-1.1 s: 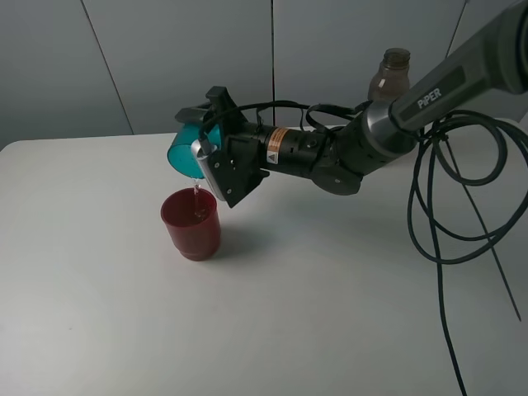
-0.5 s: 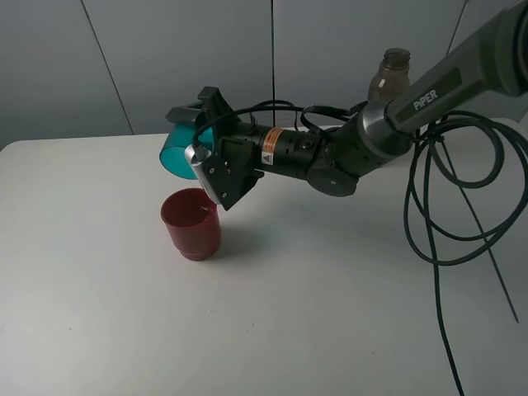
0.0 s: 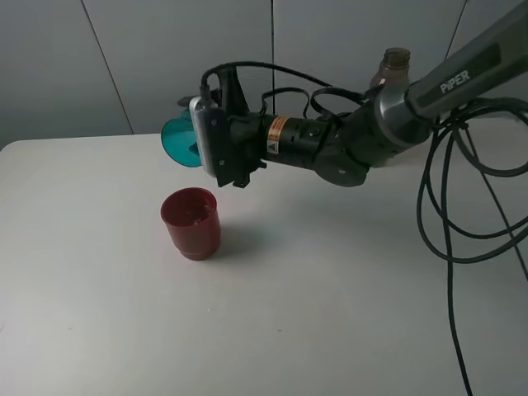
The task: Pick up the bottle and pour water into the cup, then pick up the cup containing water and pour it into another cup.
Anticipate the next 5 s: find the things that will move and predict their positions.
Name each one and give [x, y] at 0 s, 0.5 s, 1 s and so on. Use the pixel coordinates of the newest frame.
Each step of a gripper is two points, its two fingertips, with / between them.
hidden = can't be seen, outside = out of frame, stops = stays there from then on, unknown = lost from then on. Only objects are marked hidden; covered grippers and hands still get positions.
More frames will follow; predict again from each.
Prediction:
teal translucent cup: [185, 140] [244, 102] [300, 114] [308, 147] [314, 155] stops
black robot gripper: [191, 149]/[179, 102] [228, 127]/[251, 100] [272, 132]/[311, 120] [281, 157]/[323, 148] [288, 164]/[329, 154] [288, 168]/[332, 156] [301, 174]/[350, 158] [327, 173]/[379, 158] outside outside outside

